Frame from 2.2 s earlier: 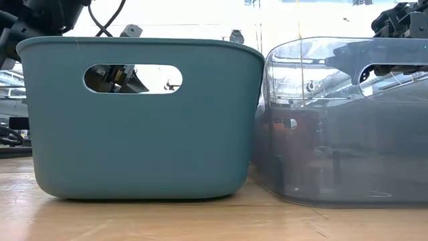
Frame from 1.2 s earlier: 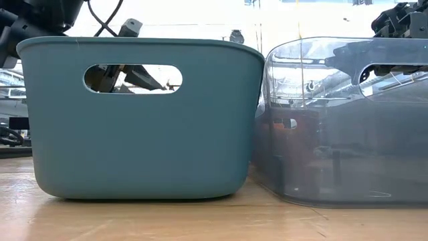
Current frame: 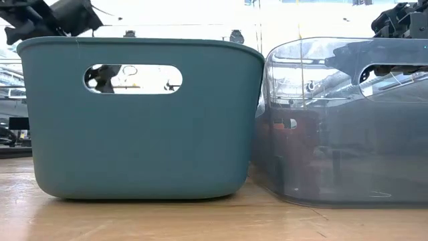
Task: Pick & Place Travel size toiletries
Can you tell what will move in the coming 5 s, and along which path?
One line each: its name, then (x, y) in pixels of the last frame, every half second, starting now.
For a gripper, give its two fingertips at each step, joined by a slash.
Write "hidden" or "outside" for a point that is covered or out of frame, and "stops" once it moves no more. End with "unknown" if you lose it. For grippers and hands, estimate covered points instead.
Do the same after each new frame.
left gripper: (112, 96)/(104, 100) (107, 137)/(90, 139) (107, 154)/(88, 153) (105, 154)/(91, 154) (103, 155)/(93, 155) (105, 149)/(98, 149) (121, 129)/(114, 130) (143, 106)/(136, 110) (151, 91)/(143, 97) (147, 95)/(139, 100) (146, 105)/(138, 109)

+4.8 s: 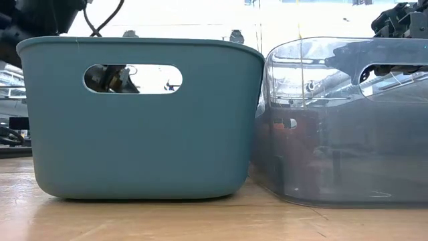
left gripper: (146, 104)/(138, 108) (146, 105)/(138, 109) (148, 102)/(135, 113) (162, 84)/(152, 97) (156, 72)/(150, 77) (136, 91)/(127, 91) (114, 127)/(100, 126) (101, 150)/(84, 149) (100, 155)/(83, 152) (95, 157)/(79, 154) (93, 157)/(80, 154)

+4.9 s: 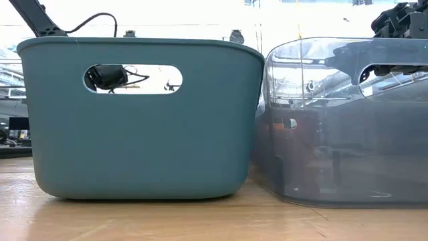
pale blue toiletry pack: hidden hidden hidden hidden hidden hidden hidden hidden (150, 88) (160, 88) hidden
left gripper: (94, 157)/(79, 154) (90, 157)/(83, 155) (93, 155)/(86, 154) (96, 153)/(89, 153) (97, 153)/(90, 153) (99, 148)/(92, 148) (110, 131)/(103, 133) (127, 108)/(119, 112) (148, 84)/(139, 95) (160, 83)/(151, 95) (160, 94)/(150, 102)

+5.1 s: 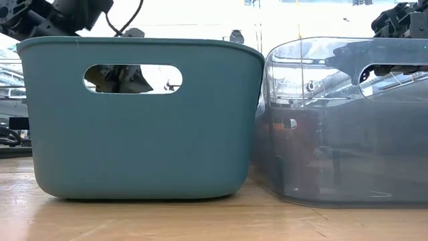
teal plastic bin: (140, 118) (140, 118) (140, 118) (140, 118) (140, 118) (140, 118) (140, 118) (140, 118) (140, 118) (140, 118) (128, 112)
left gripper: (159, 97)/(150, 104) (158, 98)/(147, 106) (158, 98)/(146, 107) (163, 91)/(151, 100) (168, 84)/(157, 94) (156, 98)/(141, 108) (127, 136)/(108, 140) (126, 148)/(108, 150) (144, 140)/(129, 143) (143, 153)/(130, 153) (132, 157)/(122, 155)

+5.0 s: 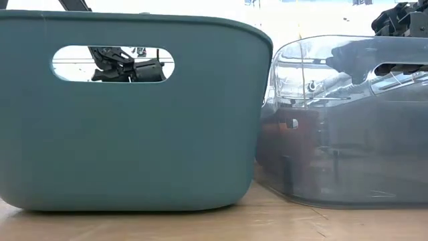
left gripper: (132, 157)/(122, 155) (130, 157)/(121, 156) (129, 157)/(122, 156) (128, 157)/(122, 155) (135, 141)/(129, 141) (149, 116)/(143, 118) (155, 102)/(148, 106) (157, 97)/(149, 102) (160, 89)/(152, 94) (164, 78)/(158, 80) (176, 17)/(169, 53)

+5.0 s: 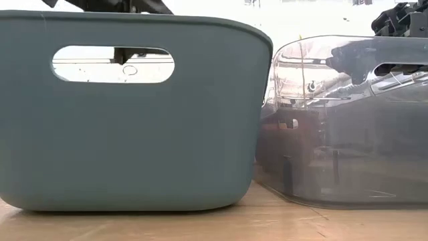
left gripper: (176, 17)/(169, 53) (152, 10)/(147, 12) (132, 8)/(128, 11) (119, 32)/(114, 35) (112, 53)/(112, 62) (109, 59)/(113, 73) (106, 64)/(112, 79) stops
right gripper: (326, 62)/(332, 52) (326, 62)/(332, 52) (326, 62)/(332, 52) (326, 62)/(332, 52) (326, 62)/(332, 52) (326, 62)/(332, 52) (326, 62)/(332, 52) (326, 61)/(332, 50) (326, 57)/(334, 41) (324, 84)/(334, 71) (322, 120)/(333, 110)

